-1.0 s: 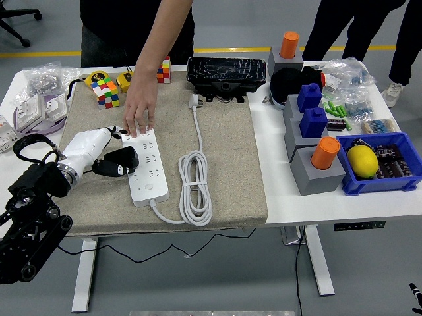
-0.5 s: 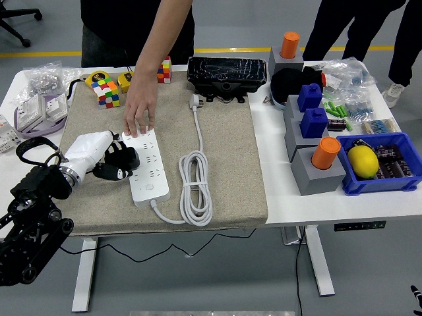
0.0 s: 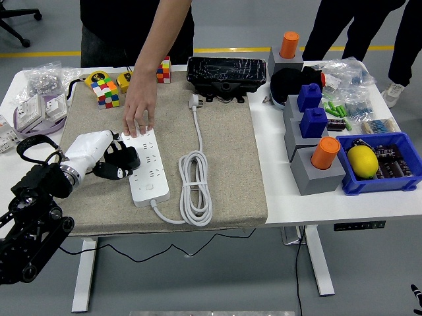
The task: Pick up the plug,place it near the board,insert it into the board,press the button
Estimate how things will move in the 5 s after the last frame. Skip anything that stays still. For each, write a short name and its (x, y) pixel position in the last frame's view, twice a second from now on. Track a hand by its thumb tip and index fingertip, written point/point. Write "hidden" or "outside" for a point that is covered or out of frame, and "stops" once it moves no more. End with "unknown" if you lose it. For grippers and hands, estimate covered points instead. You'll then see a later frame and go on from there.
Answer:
black power adapter plug: (123, 159) (120, 147) (117, 138) (109, 140) (90, 155) (87, 160) (85, 162) (86, 167) stops
left robot hand: (131, 172)/(124, 146) (130, 160)/(120, 134) (128, 151)/(116, 125) (120, 152)/(107, 128) (101, 165)/(88, 143) (99, 171)/(86, 148) (97, 170)/(84, 148) (91, 156)/(85, 136) (86, 95)/(78, 80) (51, 92)/(42, 82) (45, 85)/(40, 79)
right robot hand: (414, 311)/(412, 286) (414, 310)/(412, 284) (413, 309)/(411, 284) (413, 311)/(410, 286) (412, 312)/(409, 286) (412, 310)/(410, 285) (412, 309)/(410, 284) (411, 310)/(409, 284) (407, 312)/(405, 286) (398, 313)/(397, 288) (394, 315)/(393, 301)
human hand: (126, 132)/(134, 136) (126, 130)/(134, 136) (126, 129)/(134, 136) (129, 108)/(133, 130) outside outside outside outside outside outside outside

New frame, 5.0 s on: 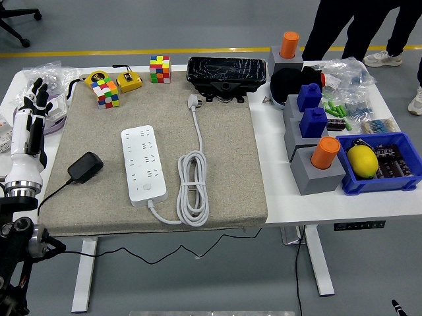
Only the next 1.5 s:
left robot hand: (45, 85)/(40, 79) (67, 104)/(62, 92) (86, 114)/(70, 95) (89, 110)/(71, 90)
right robot hand: (394, 315)/(393, 301) (394, 315)/(394, 310) (393, 315)/(391, 312) (394, 315)/(393, 303)

